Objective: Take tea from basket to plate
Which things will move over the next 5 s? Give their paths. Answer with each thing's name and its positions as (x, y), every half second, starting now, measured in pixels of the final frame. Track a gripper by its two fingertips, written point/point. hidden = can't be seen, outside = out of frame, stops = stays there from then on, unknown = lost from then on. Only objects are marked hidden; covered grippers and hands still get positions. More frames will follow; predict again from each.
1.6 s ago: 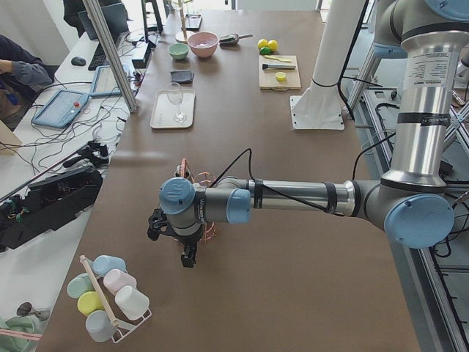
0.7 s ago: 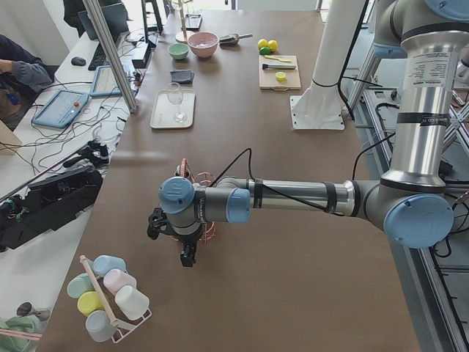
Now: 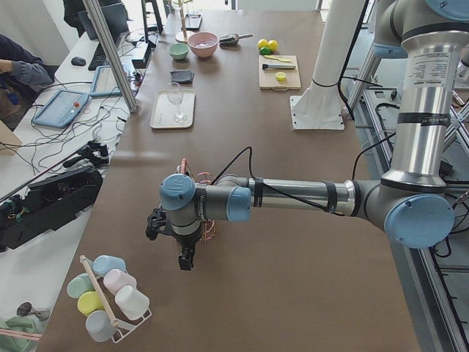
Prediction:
robot's left gripper: (191, 266)/(197, 239) (191, 266)/(197, 240) (189, 265)/(199, 238) (180, 251)/(198, 229) (171, 231)/(197, 219) (170, 213)/(199, 208) (166, 195)/(194, 193) (169, 185)/(195, 184) (170, 182)/(196, 181) (175, 182)/(192, 182) (181, 183)/(186, 182)

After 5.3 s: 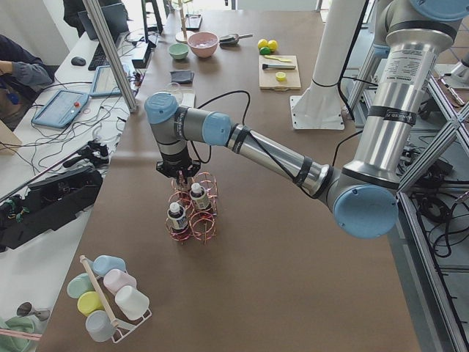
copper wire basket: (192, 208) (195, 205) (197, 201) (197, 195) (199, 183) (203, 166) (206, 149) (214, 138) (221, 126) (230, 113) (239, 100)
tea bottle with white cap: (182, 187) (183, 183) (183, 178) (184, 173) (188, 162) (194, 144) (200, 127) (206, 116) (211, 106) (218, 93) (225, 82)
tea bottle with white cap: (178, 220) (180, 217) (182, 213) (181, 207) (182, 194) (186, 175) (189, 156) (199, 144) (209, 133) (220, 119) (231, 109)
tea bottle with white cap: (201, 201) (204, 196) (205, 191) (205, 186) (207, 175) (211, 160) (215, 144) (222, 132) (229, 120) (238, 106) (246, 95)
robot's left gripper: (181, 183)/(186, 182) (181, 178)/(187, 178) (181, 170)/(187, 170) (181, 166)/(186, 166) (184, 151)/(189, 152) (186, 134)/(191, 134) (195, 113)/(200, 114) (201, 105)/(206, 106) (210, 94)/(214, 94) (221, 76)/(225, 77) (232, 71)/(236, 71)
robot's right gripper: (227, 7)/(230, 0) (227, 8)/(230, 2) (227, 9)/(230, 3) (227, 10)/(230, 3) (227, 10)/(230, 3) (227, 10)/(230, 3) (227, 10)/(230, 3) (228, 13)/(230, 7) (222, 21)/(222, 14) (214, 23)/(209, 18) (217, 32)/(207, 29)

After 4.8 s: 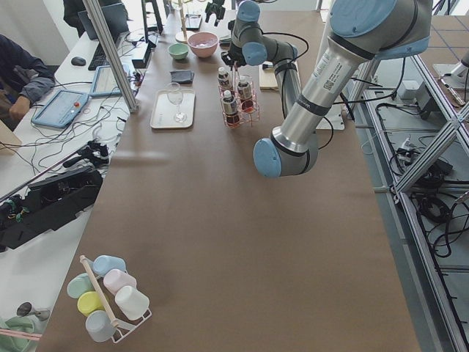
robot's right gripper: (215, 27)/(207, 23) (225, 45)/(213, 44) (235, 53)/(221, 53) (236, 62)/(222, 59) (234, 68)/(220, 65) (233, 71)/(219, 67) (234, 75)/(219, 70) (233, 77)/(219, 72) (231, 78)/(221, 75) (230, 78)/(222, 75) (227, 76)/(222, 74)

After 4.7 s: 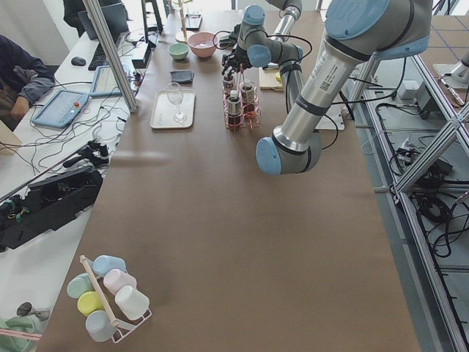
copper wire basket: (241, 102) (241, 103) (241, 103) (241, 103) (238, 107) (235, 113) (231, 120) (220, 139) (208, 162) (194, 186) (188, 203)
tea bottle with white cap: (229, 85) (226, 78) (224, 72) (215, 62) (201, 60) (188, 68) (175, 75) (172, 81) (173, 85) stops
tea bottle with white cap: (234, 110) (234, 111) (234, 111) (234, 111) (231, 115) (226, 122) (222, 130) (208, 148) (193, 171) (176, 197) (170, 215)
tea bottle with white cap: (248, 98) (248, 99) (248, 99) (248, 99) (246, 102) (242, 108) (238, 115) (229, 133) (216, 156) (202, 180) (197, 197)
robot's left gripper: (237, 73)/(241, 73) (237, 73)/(241, 73) (237, 73)/(241, 73) (237, 73)/(241, 73) (235, 72)/(238, 72) (227, 74)/(231, 74) (223, 88)/(227, 88) (214, 107)/(218, 108) (199, 132)/(204, 133) (181, 159)/(186, 161) (173, 183)/(179, 184)
robot's right gripper: (227, 77)/(222, 75) (225, 72)/(220, 70) (222, 57)/(217, 55) (213, 44)/(208, 42) (189, 38)/(185, 36) (170, 47)/(166, 45) (165, 60)/(162, 57) (163, 67)/(161, 64) (164, 71)/(162, 68) (165, 72)/(163, 69) (168, 72)/(162, 65)

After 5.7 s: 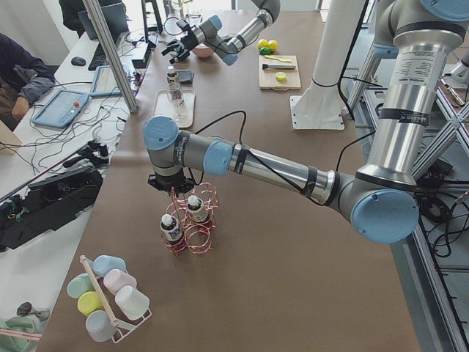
robot's left gripper: (172, 195)/(178, 196) (172, 193)/(178, 194) (175, 189)/(181, 190) (179, 189)/(184, 190) (179, 189)/(185, 190) (180, 190)/(185, 191) (180, 191)/(186, 192) (182, 193)/(187, 193) (182, 193)/(188, 194) (173, 193)/(198, 195) (170, 203)/(198, 204)
robot's right gripper: (170, 62)/(163, 54) (182, 49)/(175, 42) (189, 39)/(186, 29) (194, 22)/(193, 12) (212, 9)/(212, 1) (226, 13)/(227, 6) (231, 7)/(233, 1) (232, 3)/outside stops

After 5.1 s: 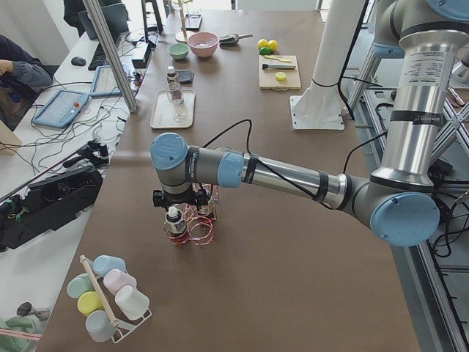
robot's left gripper: (170, 209)/(197, 209) (168, 228)/(197, 221) (173, 237)/(193, 216) (182, 241)/(188, 214) (183, 239)/(187, 212) (192, 247)/(195, 219) (200, 252)/(202, 225) (201, 251)/(204, 224) (201, 254)/(204, 227) (201, 256)/(204, 230) (201, 258)/(204, 231)

